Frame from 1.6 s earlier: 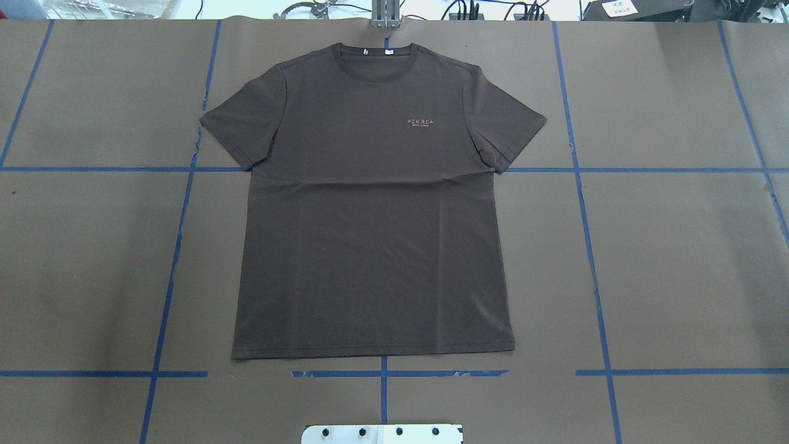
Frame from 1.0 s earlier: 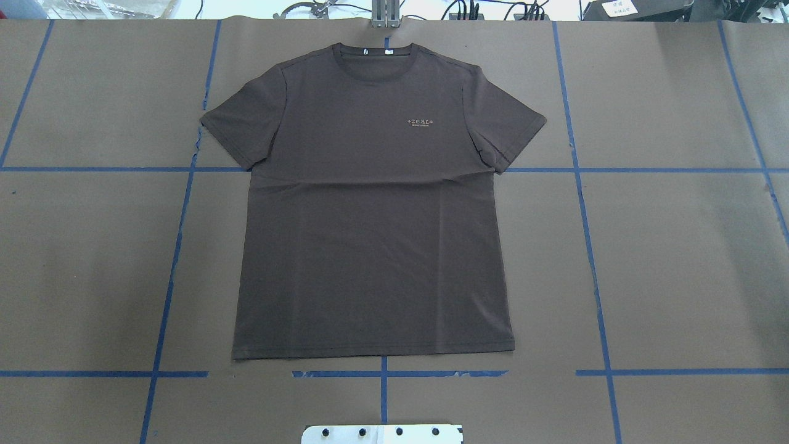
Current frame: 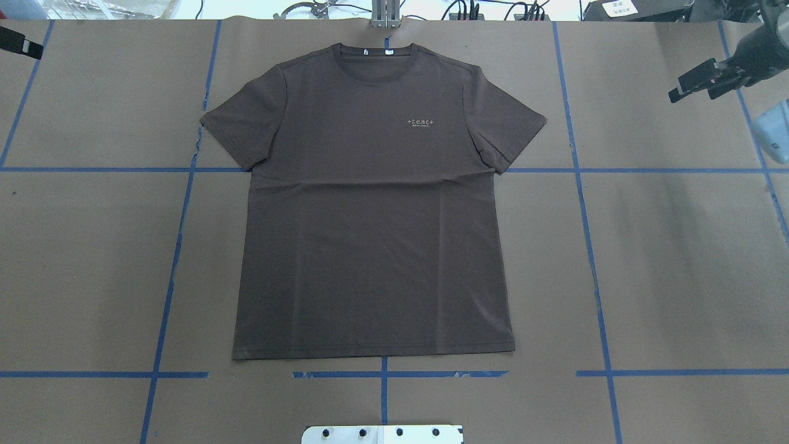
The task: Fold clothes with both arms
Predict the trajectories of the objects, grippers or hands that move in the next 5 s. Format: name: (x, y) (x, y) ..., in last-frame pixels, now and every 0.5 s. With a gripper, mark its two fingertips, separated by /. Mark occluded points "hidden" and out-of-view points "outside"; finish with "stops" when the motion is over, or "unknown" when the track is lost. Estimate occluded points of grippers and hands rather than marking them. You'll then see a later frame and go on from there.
robot's left gripper: outside/(38, 52) (19, 32)/(63, 42) (42, 36)/(87, 44) (45, 37)/(90, 44) (44, 36)/(89, 44) (44, 36)/(89, 44) (45, 36)/(90, 44) (45, 37)/(91, 44) (43, 35)/(89, 43) (41, 32)/(88, 40) (93, 51)/(139, 57)
robot's right gripper: (670, 99)/(707, 95) (567, 105)/(606, 107) (528, 122)/(566, 123) (521, 121)/(557, 121) (521, 120)/(550, 119) (528, 120)/(542, 119) (527, 112)/(531, 112) (504, 96)/(505, 96) (447, 78)/(448, 78) (419, 93)/(426, 92) (410, 93)/(449, 93)

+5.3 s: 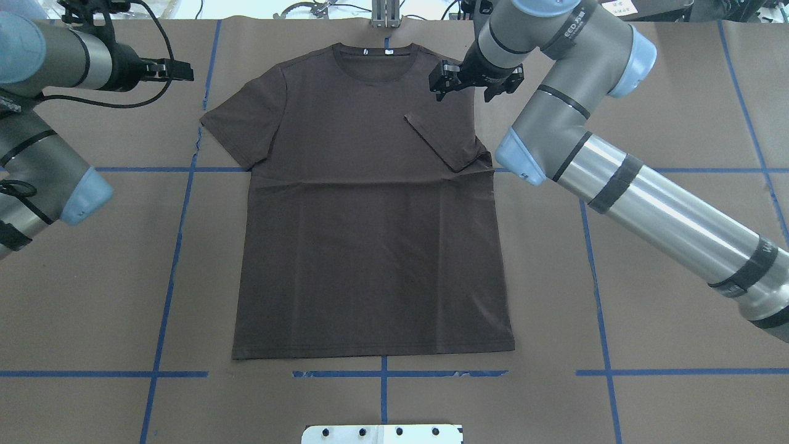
robot's left gripper: (147, 74)/(190, 75) (162, 88)/(204, 85) (179, 110)/(219, 107) (187, 118)/(225, 116) (190, 119)/(223, 117) (196, 119)/(218, 118) (198, 119)/(218, 118) (208, 119)/(212, 119) (218, 115)/(219, 115) (252, 100)/(253, 100) (326, 109)/(327, 109)
robot's right gripper: (441, 97)/(484, 98) (474, 105)/(518, 107) (476, 106)/(520, 108) (477, 107)/(521, 109) (476, 107)/(520, 109) (477, 108)/(521, 110) (478, 109)/(522, 111) (480, 109)/(523, 110) (480, 109)/(524, 110) (481, 109)/(525, 110) (487, 114)/(531, 115)

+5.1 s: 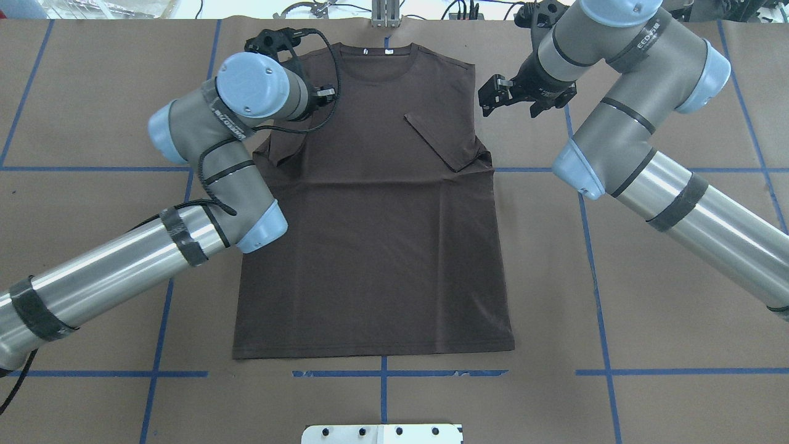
robot's left gripper: (328, 110)/(329, 110) (331, 115)/(343, 111) (310, 129)/(350, 119) (264, 151)/(306, 145) (250, 154)/(293, 148) stops
robot's right gripper: (488, 115)/(531, 115) (490, 118)/(533, 117) (492, 126)/(535, 128) (503, 183)/(547, 185) (487, 264)/(532, 266) (476, 306)/(522, 309) (483, 322)/(529, 325) (488, 338)/(534, 341) (490, 348)/(530, 349) (491, 353)/(526, 354) (493, 352)/(524, 353)

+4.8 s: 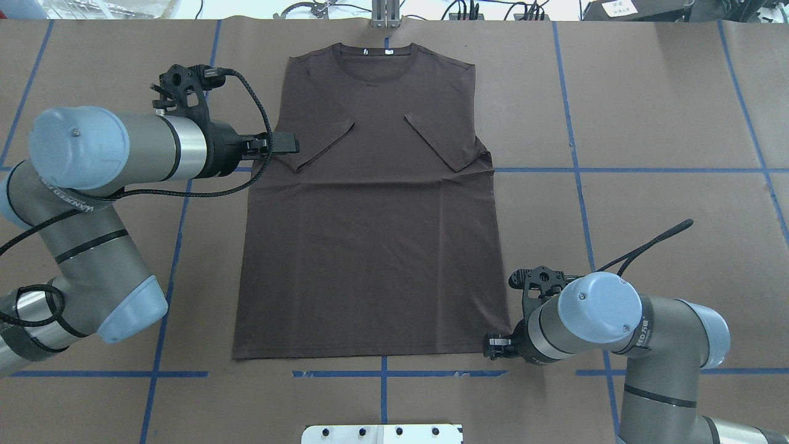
robot's left gripper: (252, 151)/(296, 146) (252, 152)/(296, 146) (252, 153)/(295, 147) (244, 172)/(287, 164) (223, 257)/(268, 247) (221, 333)/(268, 317) (221, 359)/(267, 341) (226, 362)/(269, 345) (231, 360)/(266, 346) (238, 353)/(259, 345) (249, 349)/(251, 349)
robot's right gripper: (493, 353)/(525, 354) (500, 350)/(517, 351) (509, 342)/(509, 342) (505, 333)/(505, 333) (499, 324)/(500, 324) (494, 318)/(495, 318) (494, 313)/(495, 313) stops

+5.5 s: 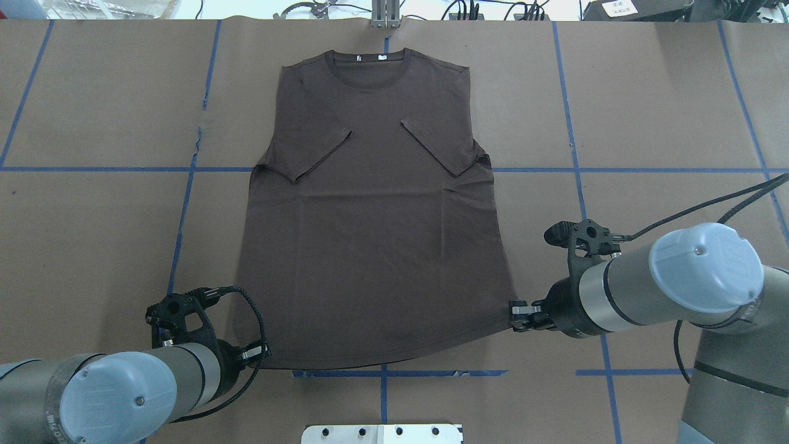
dark brown t-shirt: (372, 218) (377, 220) (382, 222) (384, 216) (381, 197) (381, 187) (381, 179) stops
robot's left gripper: (249, 356)/(251, 355) (256, 402)/(258, 402) (258, 390)/(260, 389) (258, 272)/(260, 271) (251, 182)/(253, 181) (257, 143)/(259, 142) (255, 119)/(257, 118) (260, 114)/(262, 113) (256, 113)/(274, 110) (246, 118)/(290, 109) (254, 118)/(298, 109)
robot's right gripper: (517, 325)/(518, 325) (560, 373)/(561, 373) (557, 333)/(558, 333) (536, 221)/(537, 221) (514, 148)/(515, 148) (500, 112)/(500, 112) (498, 99)/(498, 99) (487, 89)/(487, 89) (482, 90)/(489, 92) (484, 105)/(519, 115) (491, 170)/(533, 181)

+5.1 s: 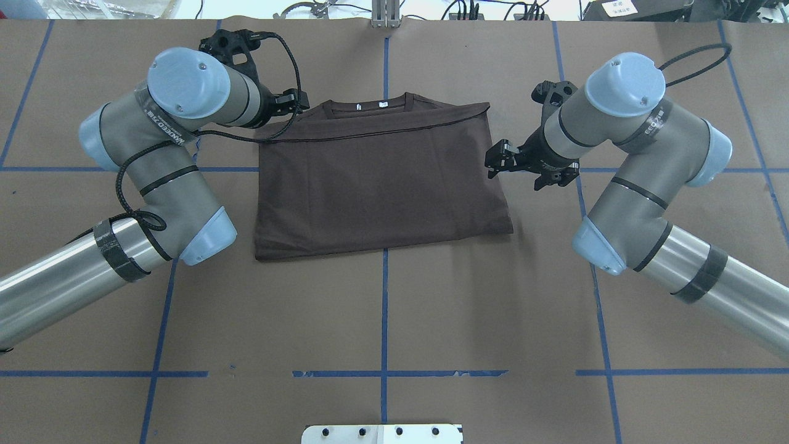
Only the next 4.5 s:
dark brown t-shirt: (381, 176) (381, 176) (381, 176) (381, 176) (419, 215) (456, 252) (472, 277) (476, 285) stops
robot's left gripper: (254, 118)/(298, 108) (255, 117)/(299, 108) (254, 118)/(298, 109) (252, 120)/(296, 111) (253, 119)/(297, 110) (257, 117)/(301, 108) (260, 127)/(305, 117) (285, 220)/(326, 205) (298, 290)/(339, 269) (305, 303)/(343, 283)
robot's right gripper: (490, 175)/(532, 186) (482, 207)/(523, 220) (486, 211)/(522, 221) (497, 216)/(507, 219) (511, 243)/(511, 243) (570, 354)/(570, 354) (563, 408)/(586, 409) (532, 324)/(581, 333) (533, 274)/(581, 288) (536, 266)/(583, 281)

